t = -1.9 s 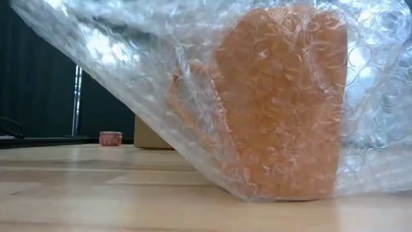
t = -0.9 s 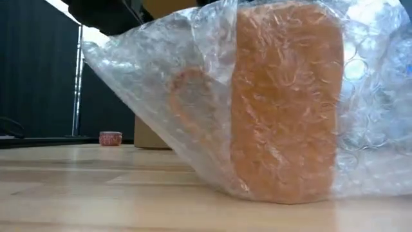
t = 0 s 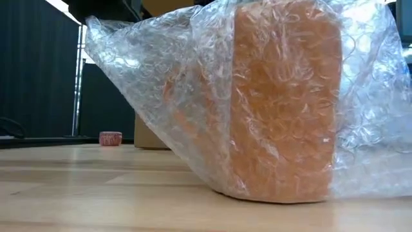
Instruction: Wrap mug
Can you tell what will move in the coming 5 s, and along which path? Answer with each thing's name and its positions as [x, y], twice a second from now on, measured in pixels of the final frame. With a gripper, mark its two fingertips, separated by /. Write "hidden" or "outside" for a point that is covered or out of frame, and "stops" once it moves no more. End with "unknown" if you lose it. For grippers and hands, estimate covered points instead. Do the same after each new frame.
orange mug: [267, 102] [275, 103] [278, 103] [282, 102] [292, 98] hidden hidden hidden hidden hidden hidden
bubble wrap sheet: [271, 96] [268, 95] [267, 94] [272, 91] [286, 86] hidden hidden hidden hidden hidden hidden
cardboard box: [195, 76] [195, 76] [195, 76] [195, 76] [195, 76] [195, 76] [195, 76] [195, 76] [197, 76] [206, 75] [213, 74]
left gripper: [177, 45]/[207, 10] [177, 46]/[206, 11] [177, 44]/[206, 10] [179, 36]/[208, 7] [182, 31]/[209, 3] outside outside [130, 16]/[134, 10] [150, 38]/[154, 33] [152, 41]/[155, 36] [152, 43]/[156, 37]
right gripper: outside outside outside outside outside outside outside outside [249, 20]/[247, 15] [260, 17]/[258, 12] [268, 15]/[266, 9]

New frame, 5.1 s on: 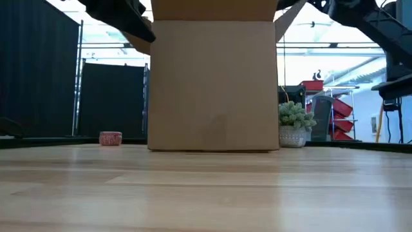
left gripper: [152, 43]/[156, 37] [152, 42]/[156, 37] [152, 42]/[156, 37] [151, 43]/[155, 38] [151, 44]/[155, 38] [142, 34]/[146, 29] [128, 18]/[132, 12] [111, 7]/[115, 3] [112, 20]/[115, 16] [112, 42]/[113, 38] [102, 58]/[103, 54]
right gripper: [267, 15]/[265, 10] [266, 15]/[264, 10] [269, 15]/[267, 10] outside outside outside [316, 19]/[313, 15] [309, 29]/[307, 25] [303, 42]/[302, 38] [306, 53]/[305, 49] [312, 64]/[311, 60]

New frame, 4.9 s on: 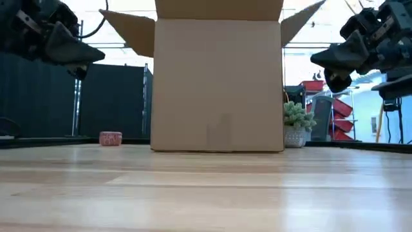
left gripper: [104, 58]/[105, 54] [95, 58]/[97, 54] [94, 43]/[95, 38] [97, 38]/[98, 33] [100, 47]/[101, 43] [102, 54]/[103, 50] stops
right gripper: [312, 61]/[310, 57] [314, 73]/[313, 69] [316, 75]/[315, 71] [316, 75]/[315, 71] [315, 78]/[314, 74] [317, 76]/[315, 72] [329, 54]/[327, 50] [336, 41]/[334, 37] stops

